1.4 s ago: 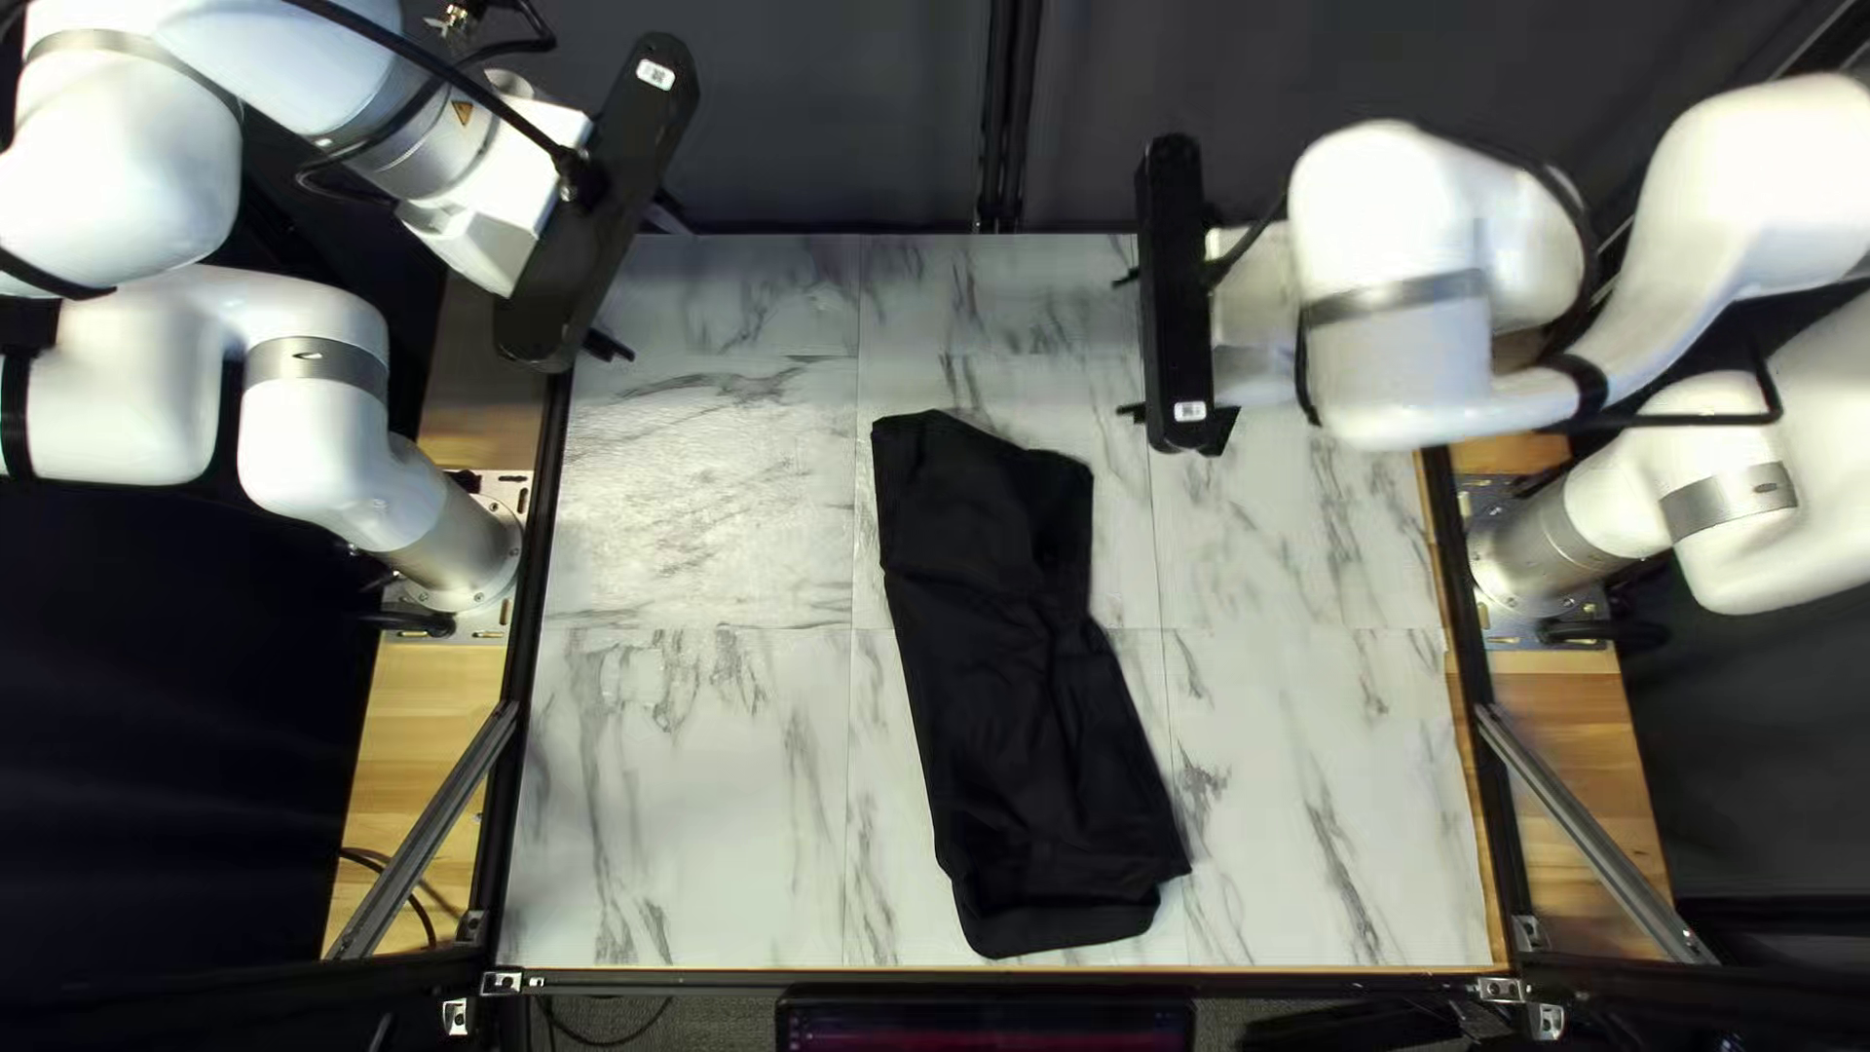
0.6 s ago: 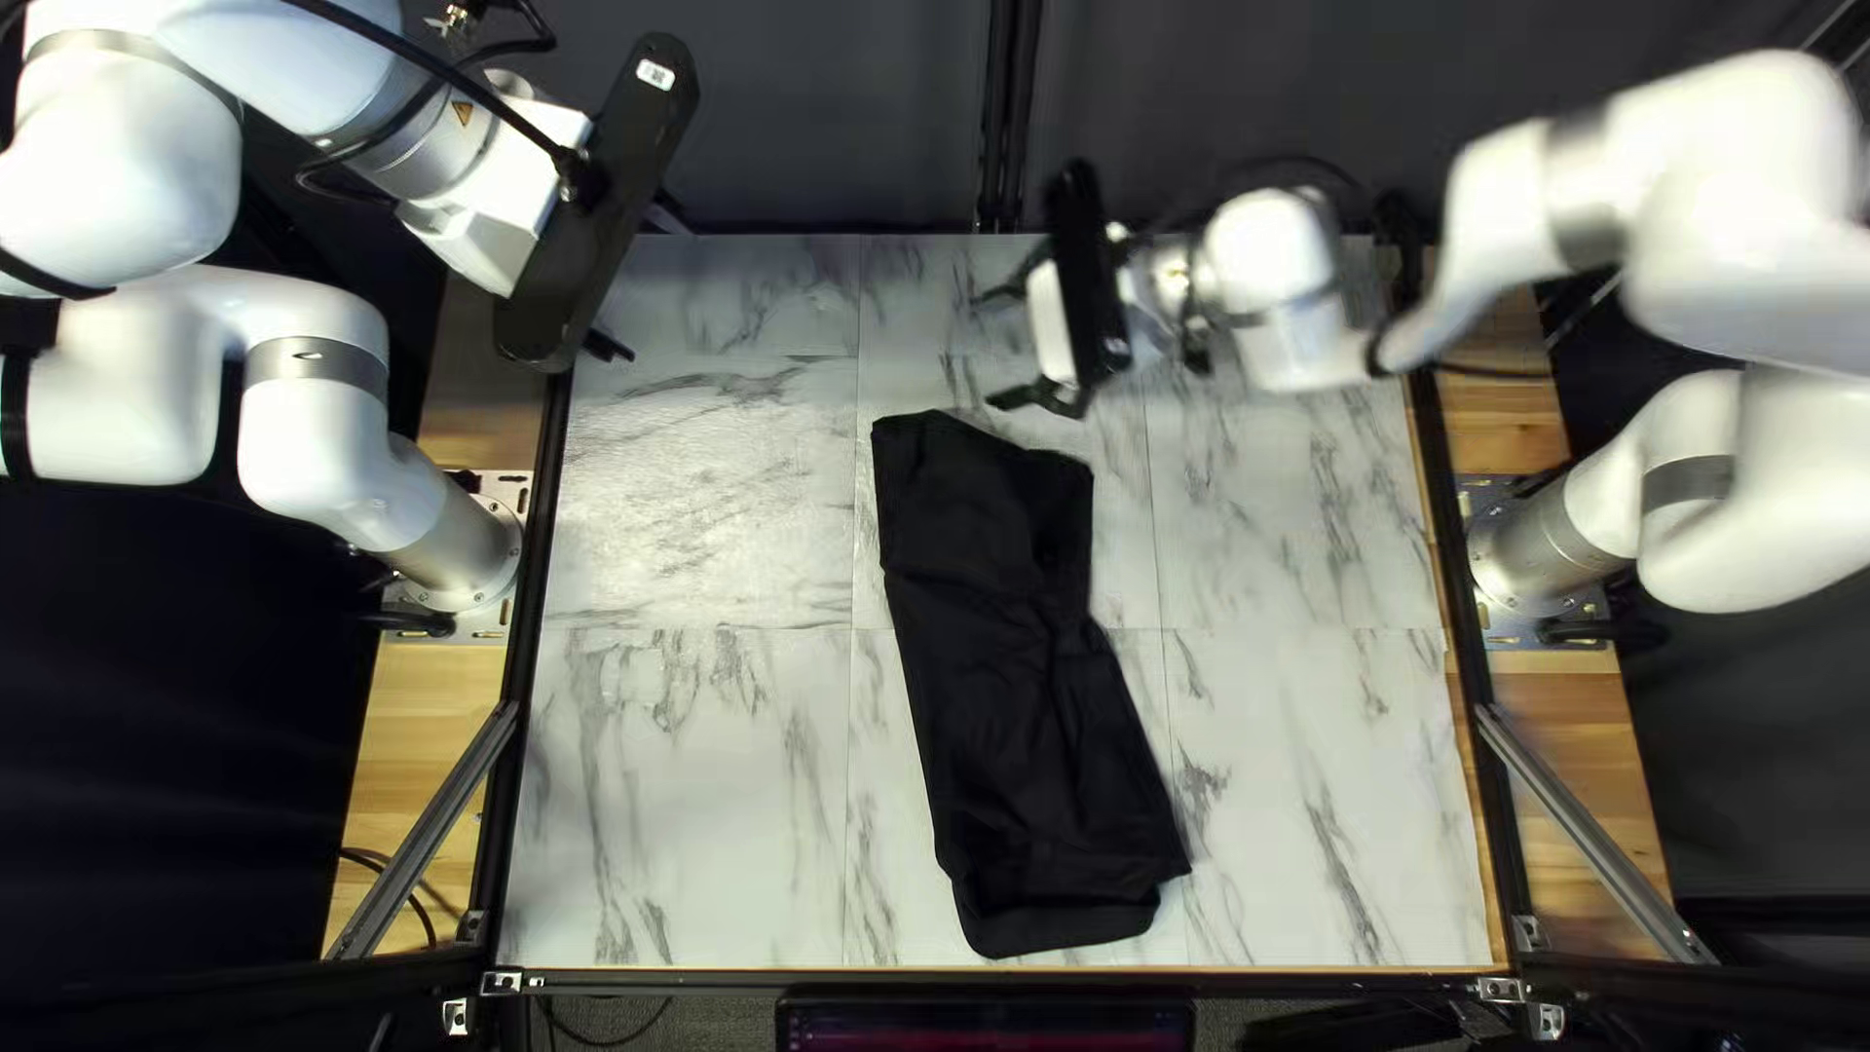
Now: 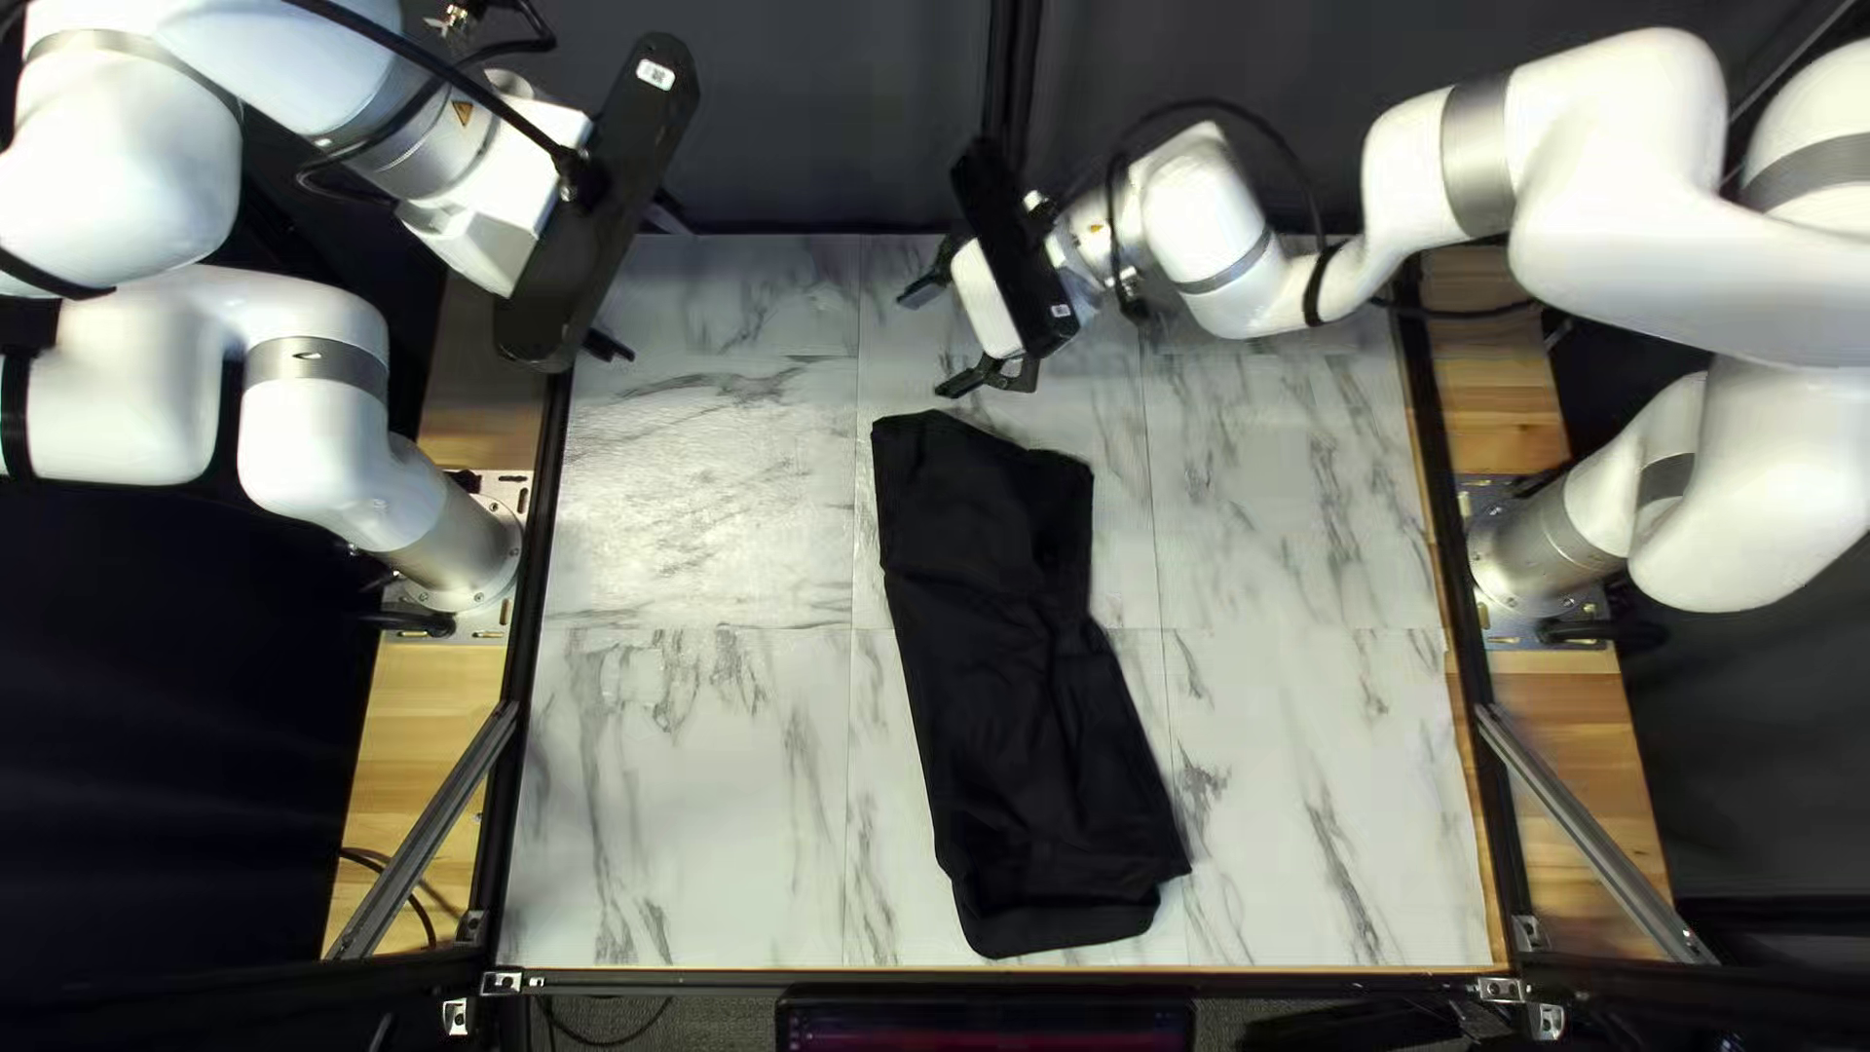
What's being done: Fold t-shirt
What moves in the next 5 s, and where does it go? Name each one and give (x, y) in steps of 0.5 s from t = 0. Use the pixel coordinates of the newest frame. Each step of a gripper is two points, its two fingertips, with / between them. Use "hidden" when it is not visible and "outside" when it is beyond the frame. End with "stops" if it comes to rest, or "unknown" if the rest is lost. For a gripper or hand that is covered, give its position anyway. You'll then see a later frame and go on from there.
left gripper: (690, 231)/(634, 357) (690, 231)/(634, 357) (690, 231)/(634, 357) (690, 231)/(634, 357) (690, 231)/(634, 357) (690, 231)/(634, 357) (690, 231)/(634, 357) (690, 231)/(634, 357) (690, 231)/(634, 357) (690, 231)/(634, 357) (744, 262)/(687, 381)
right gripper: (897, 298)/(935, 392) (881, 361)/(929, 453) (864, 425)/(923, 515) (848, 488)/(918, 576) (932, 485)/(996, 580) (1059, 384)/(1110, 508) (1214, 242)/(1237, 392) (1235, 226)/(1255, 375) (1273, 185)/(1294, 342) stops

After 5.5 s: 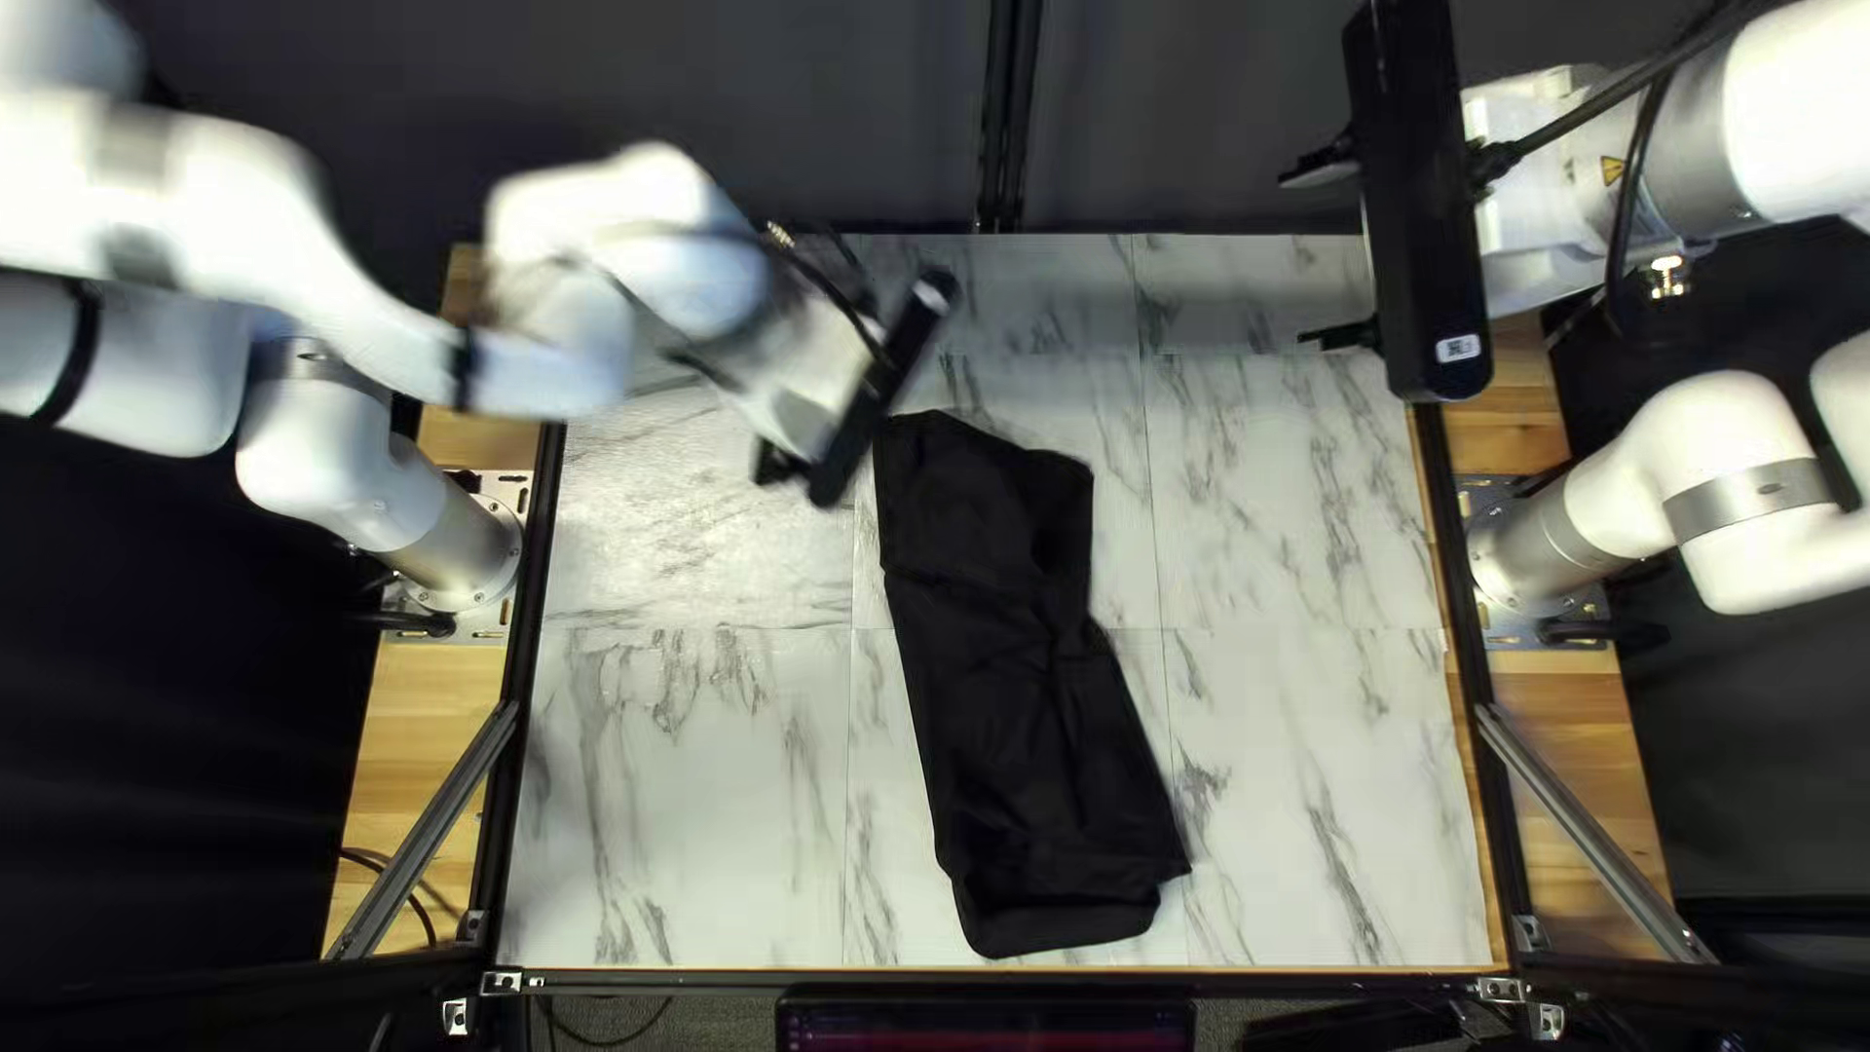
left gripper: (871, 394)/(812, 494) (935, 505)/(895, 610) (933, 516)/(899, 619) (942, 518)/(908, 621) (960, 517)/(922, 620) (979, 523)/(937, 623) (954, 510)/(909, 610) (913, 492)/(866, 592) (922, 512)/(878, 606) (917, 532)/(887, 597) (914, 546)/(894, 589)

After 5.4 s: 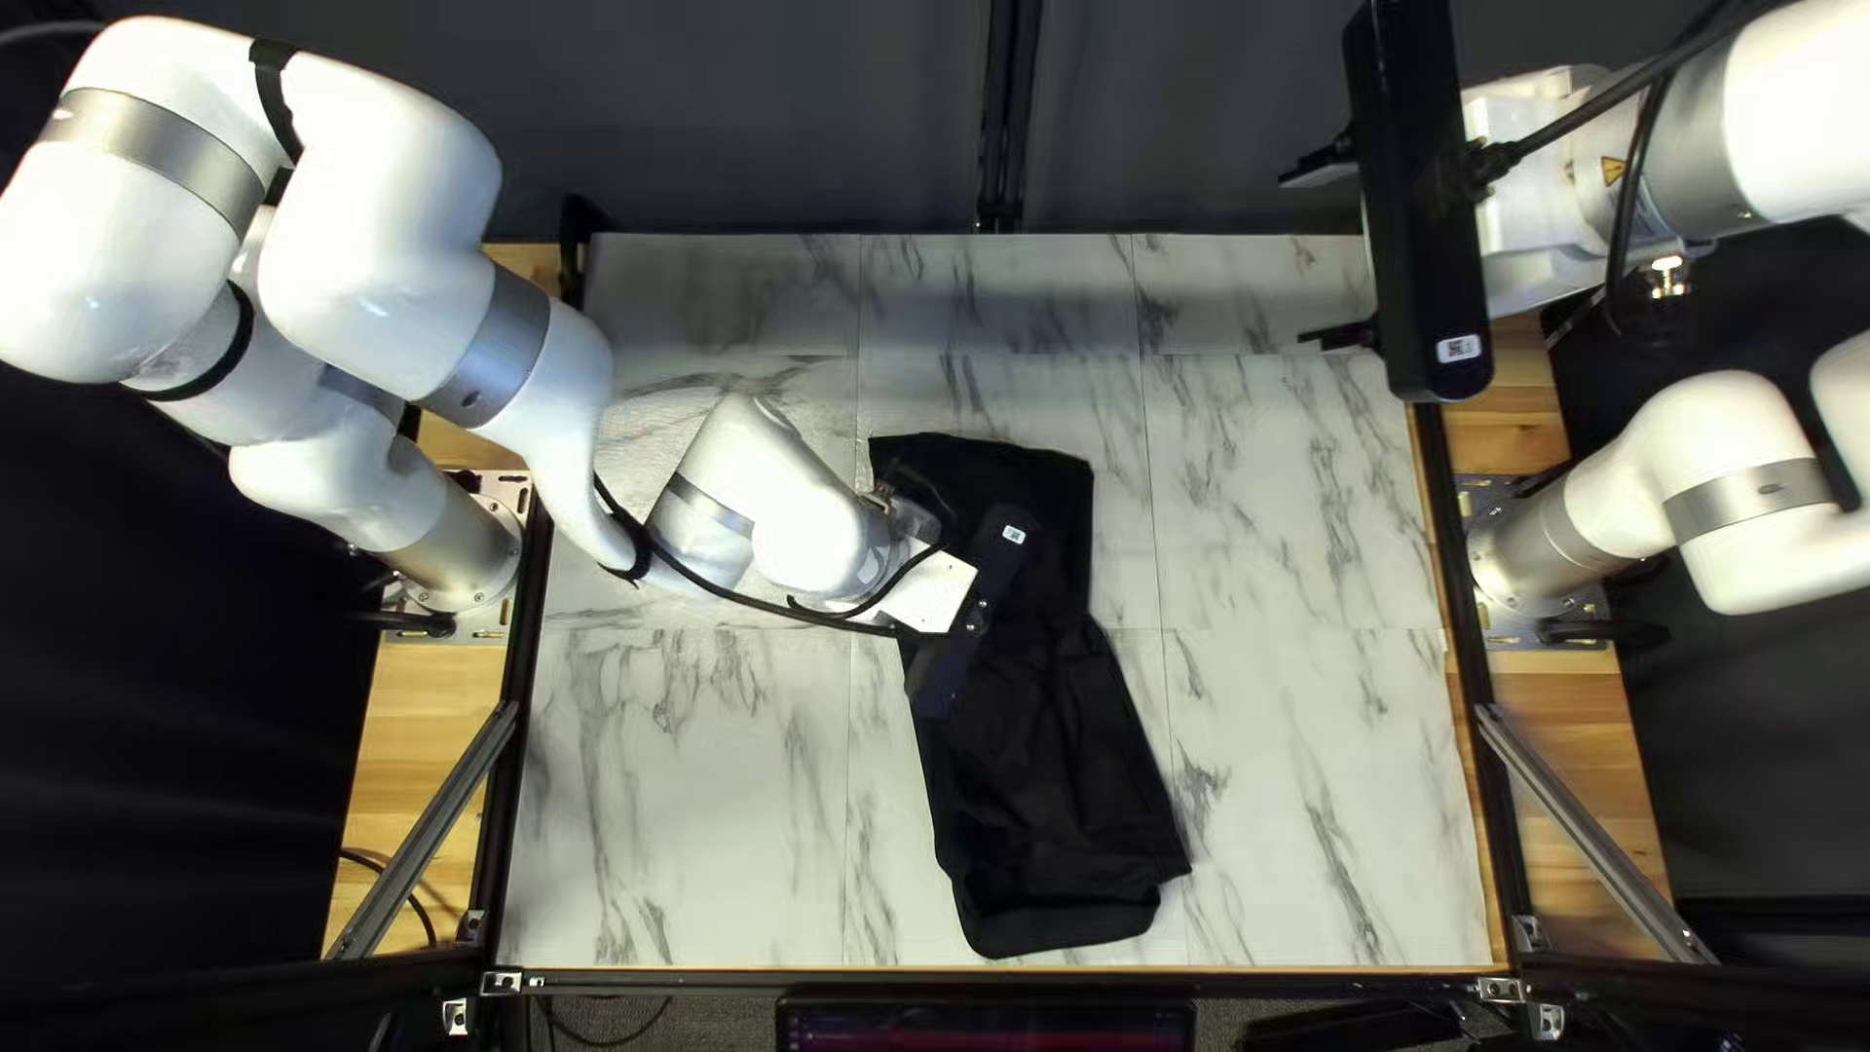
left gripper: (912, 558)/(900, 582) (914, 583)/(905, 601) (912, 584)/(882, 637) (874, 499)/(834, 570) (836, 413)/(786, 502) (812, 357)/(756, 456) (805, 337)/(749, 438) (797, 317)/(742, 419) stops
right gripper: (1277, 181)/(1297, 339) (1277, 181)/(1297, 339) (1277, 181)/(1297, 339) (1277, 181)/(1297, 339) (1277, 181)/(1297, 339) (1277, 181)/(1297, 339) (1277, 181)/(1297, 339) (1277, 181)/(1297, 339) (1268, 192)/(1288, 346) (1211, 323)/(1244, 457) (1157, 434)/(1208, 542)

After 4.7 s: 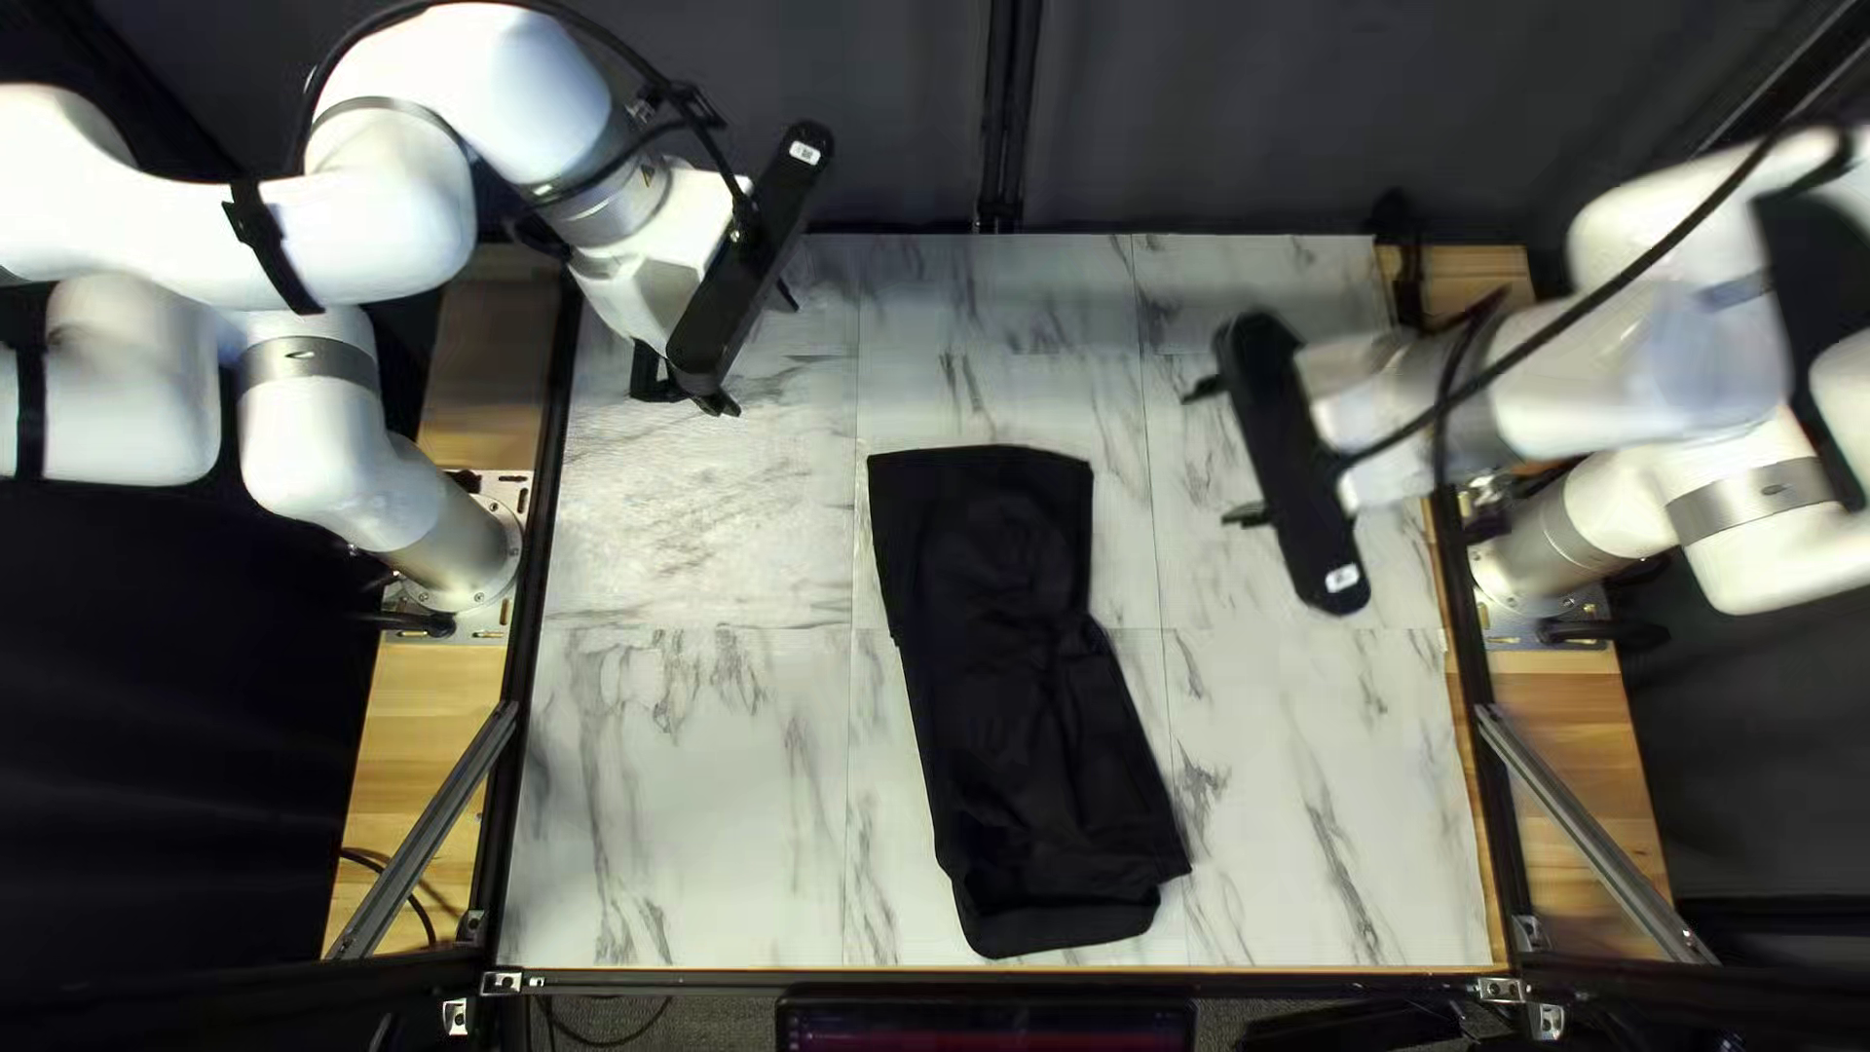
right gripper: (1180, 397)/(1221, 520) (1144, 453)/(1199, 552) (1105, 447)/(1162, 546) (1067, 441)/(1124, 541) (1028, 435)/(1087, 535) (1050, 450)/(1107, 548) (1072, 465)/(1128, 561) (1062, 472)/(1115, 568) (1051, 480)/(1102, 574) (1046, 452)/(1094, 547) (1053, 420)/(1097, 516)

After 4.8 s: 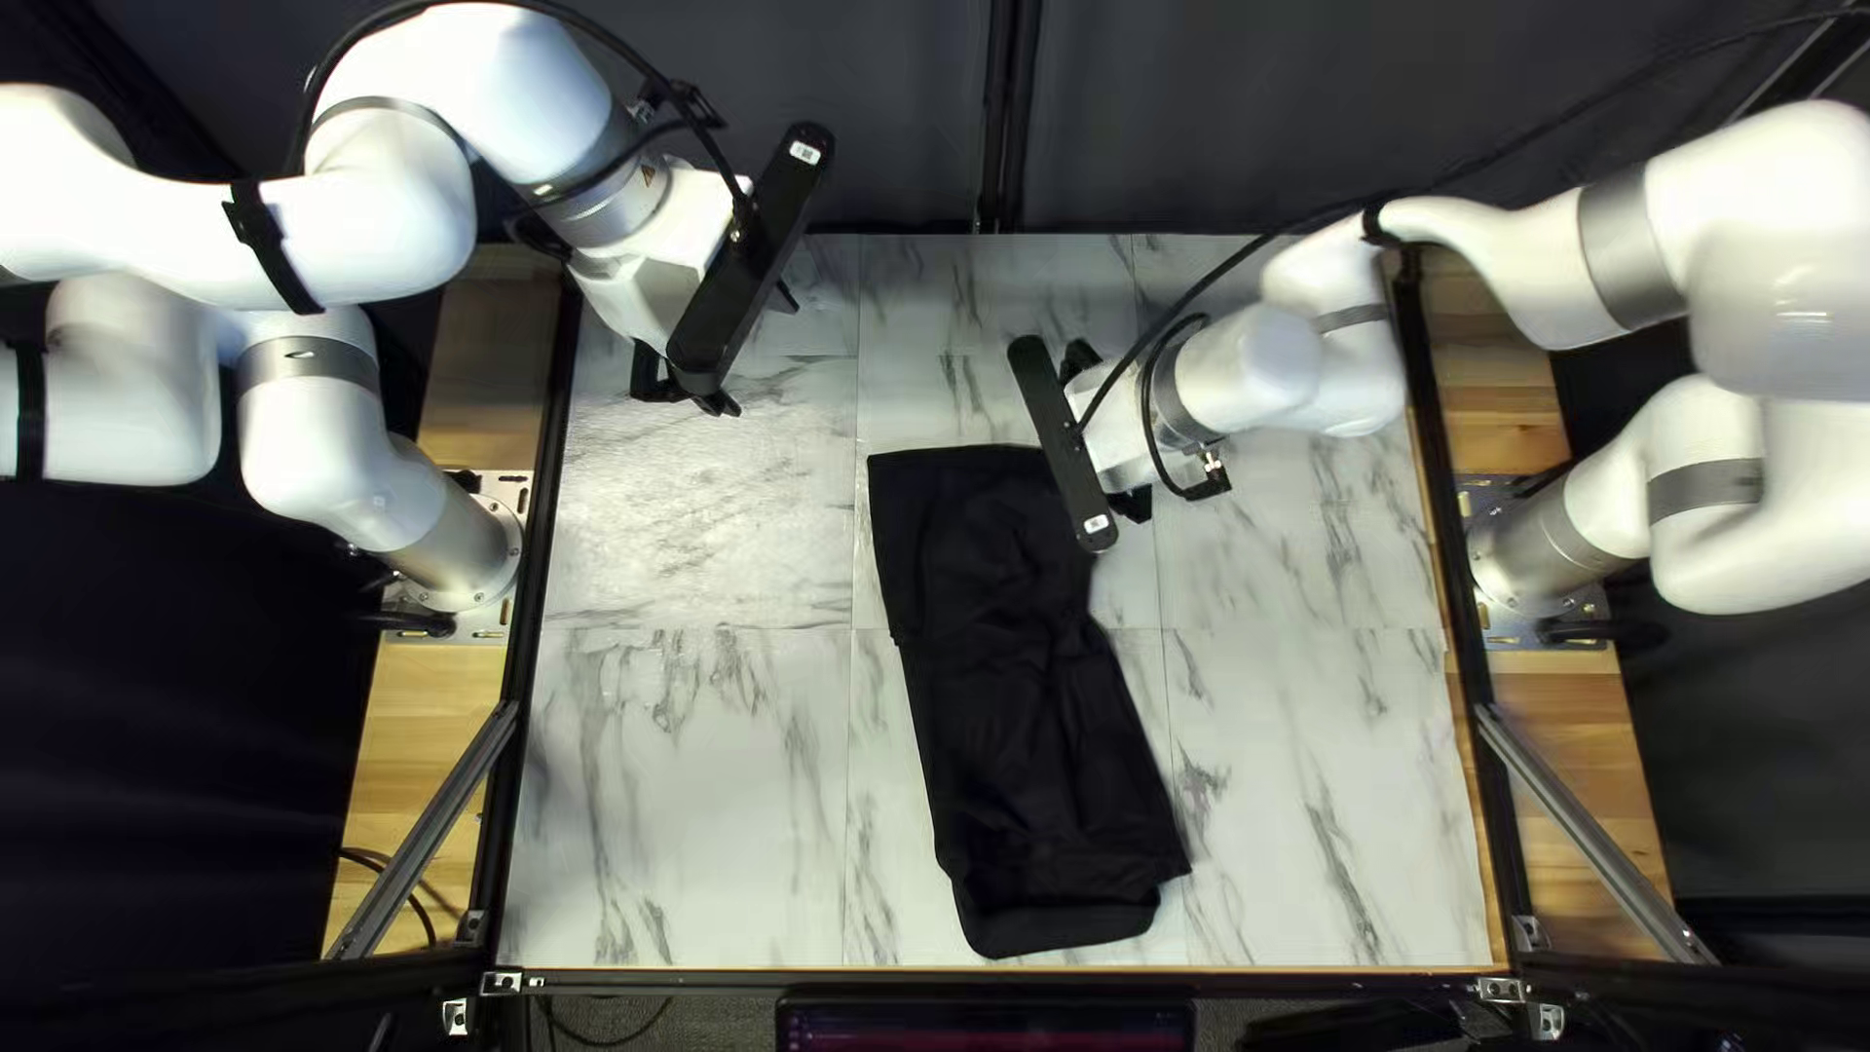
right gripper: (1052, 412)/(1096, 508) (1056, 436)/(1100, 532) (1058, 403)/(1102, 499) (1061, 406)/(1103, 503) (1063, 405)/(1104, 501) (1067, 417)/(1108, 515) (1055, 462)/(1099, 560) (1048, 467)/(1093, 563) (1058, 466)/(1103, 563) (1027, 475)/(1075, 571) (1005, 476)/(1055, 573)

